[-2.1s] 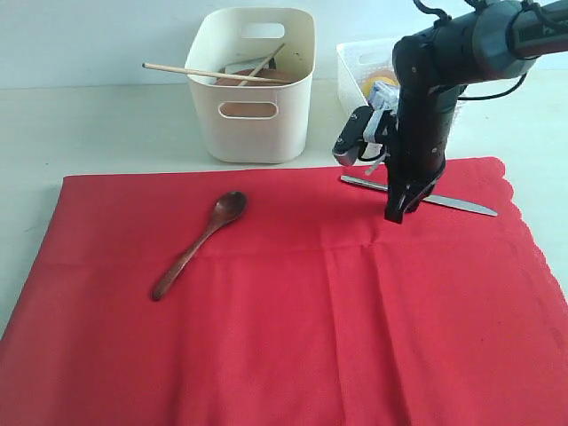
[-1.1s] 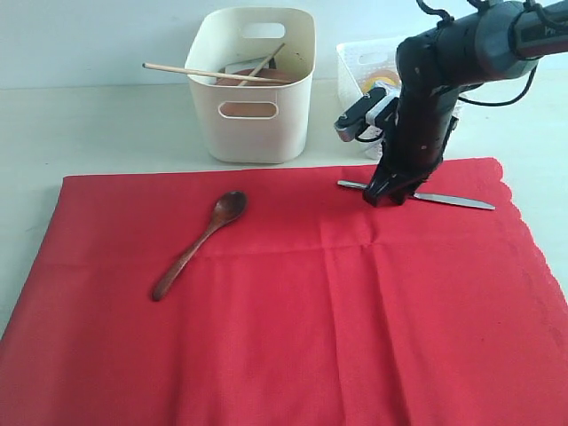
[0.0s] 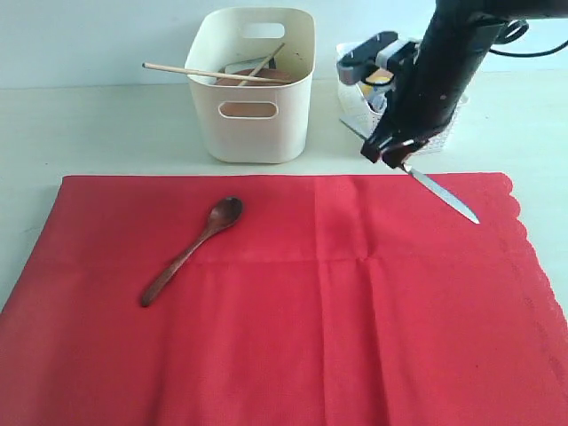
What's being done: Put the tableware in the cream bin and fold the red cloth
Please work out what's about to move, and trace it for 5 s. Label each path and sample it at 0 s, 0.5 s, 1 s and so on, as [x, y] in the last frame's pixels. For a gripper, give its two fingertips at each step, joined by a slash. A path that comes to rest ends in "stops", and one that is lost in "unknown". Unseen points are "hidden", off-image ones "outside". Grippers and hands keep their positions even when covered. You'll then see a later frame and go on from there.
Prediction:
metal table knife: [410, 170] [304, 30] [280, 23] [275, 53] [252, 81] [252, 81] [252, 81] hidden hidden hidden [252, 81]
dark wooden spoon: [193, 247] [193, 247] [193, 247] [193, 247] [193, 247] [193, 247] [193, 247] [193, 247] [194, 246] [196, 244] [178, 128]
robot's right gripper: [387, 161]/[393, 156] outside outside [248, 9]/outside outside [221, 56]/[248, 35] [139, 146]/[163, 111] [181, 271]/[182, 227] [187, 281]/[186, 245] [189, 271]/[188, 263] [141, 99]/[143, 89]

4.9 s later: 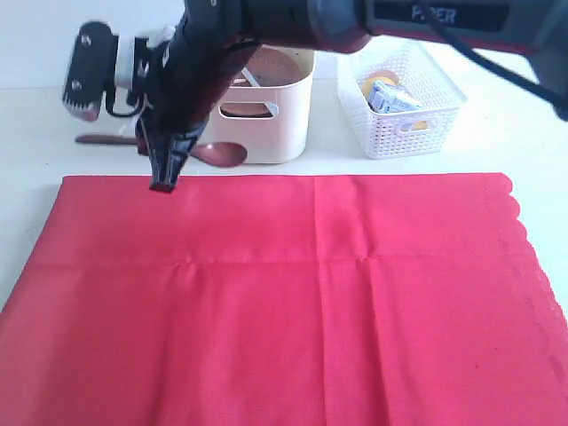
dark wooden spoon: [169, 147] [218, 49] [228, 63] [234, 100] [238, 106] stops
robot's left gripper: outside outside outside outside outside outside outside outside outside outside [19, 280]/[68, 266]
robot's right gripper: [150, 159]/[151, 150] outside outside outside outside [315, 48]/[316, 48] [378, 117]/[379, 117] [381, 123]/[381, 123] stops

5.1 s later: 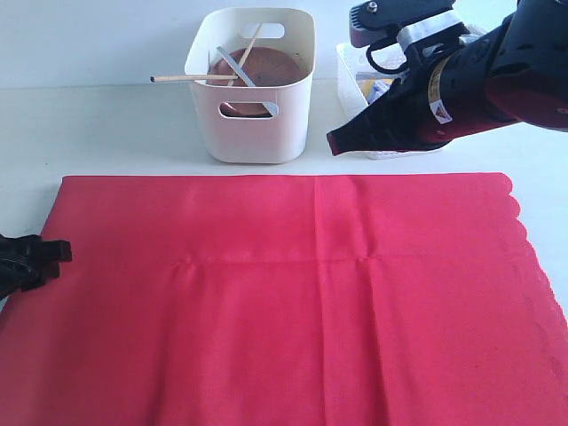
red scalloped cloth: [285, 306] [285, 306] [248, 305] [242, 304] [239, 298] [258, 290] [343, 285] [369, 298] [373, 299] [381, 299] [385, 299]
robot's left gripper: [30, 281]/[78, 270] [61, 278]/[65, 277] [7, 269]/[10, 268] outside/[1, 254] [36, 180]/[39, 181] [190, 145]/[193, 146] [420, 142]/[423, 144] [489, 155]/[537, 178] [327, 270]/[328, 271] [549, 369]/[551, 371] [247, 255]/[249, 256]
robot's right gripper: [380, 127]/[380, 127] [380, 127]/[380, 127] [326, 212]/[326, 212] [253, 320]/[253, 320] [247, 316]/[247, 315] [369, 117]/[369, 117] outside outside outside outside [394, 276]/[394, 276]

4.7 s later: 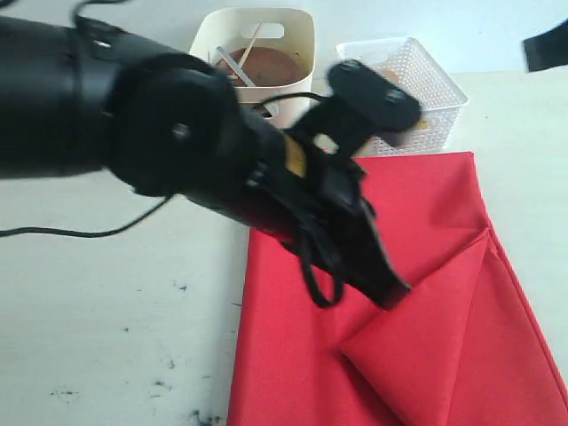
red scalloped cloth: [385, 299] [385, 299] [385, 299] [385, 299] [466, 292] [515, 288] [511, 235] [508, 211] [518, 192] [528, 173] [526, 157]
robot's left gripper: [412, 255]/[414, 256] [209, 236]/[210, 238] [154, 196]/[156, 197] [70, 173]/[72, 173] [56, 174]/[58, 174] [55, 174]/[57, 174] [55, 174]/[57, 174] [55, 174]/[57, 174] [53, 192]/[54, 192] [52, 195]/[54, 196] [46, 195]/[48, 196]
robot's right gripper: outside [446, 301]/[446, 301] [430, 185]/[431, 185] [365, 261]/[366, 261] [539, 259]/[539, 259] outside [544, 197]/[544, 197] outside outside outside [525, 134]/[525, 134]

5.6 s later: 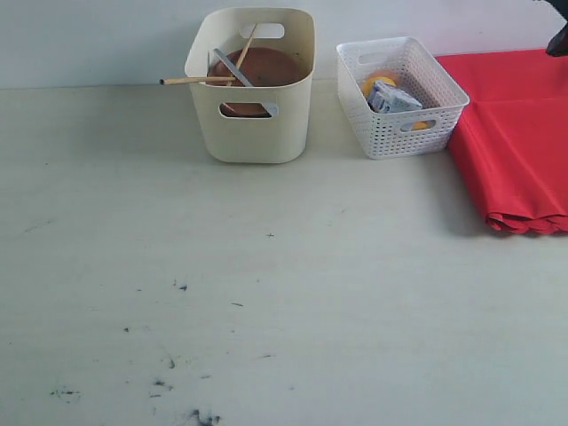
robot's right gripper: [555, 48]/[555, 48] outside outside outside outside outside outside outside outside outside outside

